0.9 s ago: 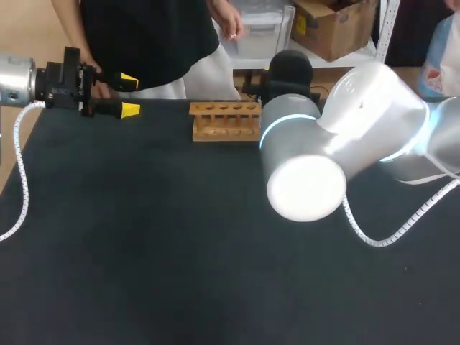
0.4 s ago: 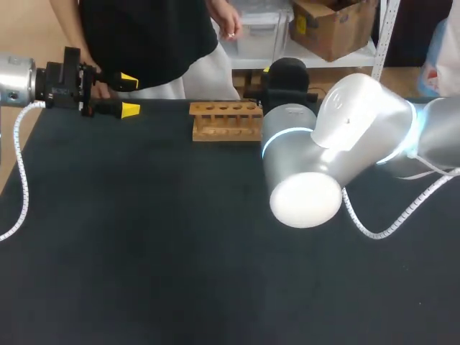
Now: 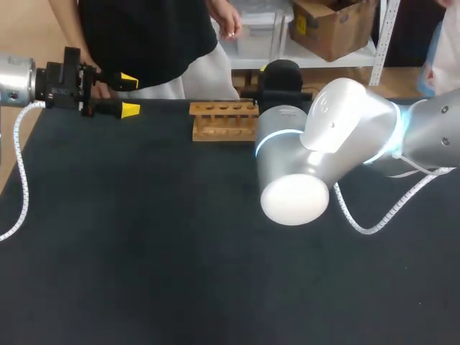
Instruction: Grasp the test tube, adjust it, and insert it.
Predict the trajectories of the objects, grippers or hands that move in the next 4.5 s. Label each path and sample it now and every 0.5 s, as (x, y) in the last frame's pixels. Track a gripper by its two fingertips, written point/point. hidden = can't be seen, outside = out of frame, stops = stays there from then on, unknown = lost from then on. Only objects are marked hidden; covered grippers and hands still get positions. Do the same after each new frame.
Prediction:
clear glass test tube: (273, 55) (272, 57) (270, 64) (269, 72) (267, 80) (268, 87) (269, 91) stops
robot's right gripper: (268, 69)/(277, 69) (266, 71)/(275, 71) (265, 76)/(274, 77) (263, 84)/(272, 84) (262, 92)/(271, 93) (262, 97)/(271, 97) (260, 96)/(273, 97) (248, 90)/(286, 91) (246, 85)/(285, 86) (240, 85)/(279, 85)

